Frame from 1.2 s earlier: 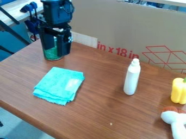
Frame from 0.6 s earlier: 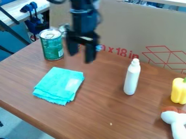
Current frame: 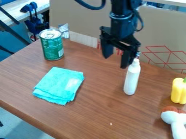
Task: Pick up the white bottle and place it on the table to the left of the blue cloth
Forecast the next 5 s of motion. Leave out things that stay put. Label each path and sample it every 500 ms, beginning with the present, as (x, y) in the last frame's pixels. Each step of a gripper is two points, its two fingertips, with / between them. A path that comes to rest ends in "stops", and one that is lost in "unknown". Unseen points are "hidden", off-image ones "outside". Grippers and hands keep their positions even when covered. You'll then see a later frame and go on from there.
white plastic bottle: (132, 78) (132, 78) (132, 78) (132, 78) (130, 77) (128, 75) (115, 68) (55, 67) (24, 68) (3, 68) (3, 69)
black robot gripper: (107, 58)/(124, 68) (116, 62)/(133, 72) (120, 62)/(136, 72) (126, 65)/(141, 74) (126, 65)/(140, 73) (124, 64)/(137, 71) (110, 57)/(122, 64) (53, 57)/(63, 64) (21, 58)/(29, 65) (0, 59)/(7, 66) (1, 60)/(7, 67)

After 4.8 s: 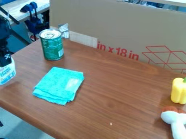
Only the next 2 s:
white plastic bottle: (2, 68) (6, 71) (7, 71) stops
black robot gripper: (0, 60)/(5, 66) (3, 61)/(10, 67) (23, 55)/(31, 62) (47, 48)/(55, 54) (61, 44)/(69, 50)

